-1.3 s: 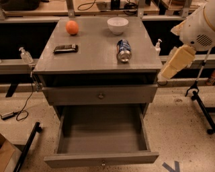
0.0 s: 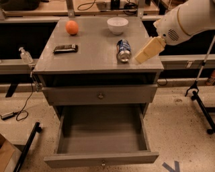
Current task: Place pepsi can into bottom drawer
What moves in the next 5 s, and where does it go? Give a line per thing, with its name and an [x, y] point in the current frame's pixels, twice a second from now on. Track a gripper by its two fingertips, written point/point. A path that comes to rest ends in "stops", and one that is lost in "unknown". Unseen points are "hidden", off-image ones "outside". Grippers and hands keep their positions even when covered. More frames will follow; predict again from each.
blue pepsi can: [124, 50] [124, 50] [124, 50] [124, 50] [124, 50] [124, 50] [123, 50] [123, 50] [123, 48] [121, 44] [121, 40]
robot gripper: [134, 63]/[133, 59] [120, 59]/[120, 55] [115, 57]/[115, 53] [113, 56]/[113, 52] [113, 56]/[113, 52] [110, 58]/[111, 53] [108, 59]/[109, 54] [110, 58]/[112, 52] [116, 53]/[118, 48] [116, 50]/[118, 43] [117, 47]/[120, 38]

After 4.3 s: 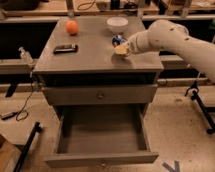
blue pepsi can: [121, 46] [121, 41] [120, 37] [122, 52] [124, 67] [128, 81] [127, 84] [125, 94] [125, 102] [124, 103] [121, 109]
robot gripper: [116, 52]/[118, 45] [117, 48]/[120, 40] [118, 45]/[122, 35] [122, 60]/[125, 48] [127, 74]/[129, 61] [132, 88]/[132, 75] [130, 90]/[130, 78] [128, 101]/[128, 89] [128, 109]/[128, 96] [127, 110]/[128, 97] [123, 115]/[124, 104]

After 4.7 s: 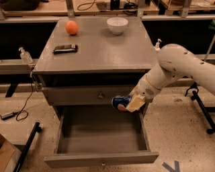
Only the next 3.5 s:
blue pepsi can: [124, 104] [119, 112] [114, 120] [110, 125] [109, 126] [107, 127] [104, 131] [102, 134]
robot gripper: [127, 110]/[128, 98] [121, 118]/[122, 107] [115, 126]/[116, 115] [111, 132]/[112, 121] [110, 134]/[111, 122] [109, 135]/[110, 123] [106, 138]/[107, 127] [103, 141]/[104, 130]

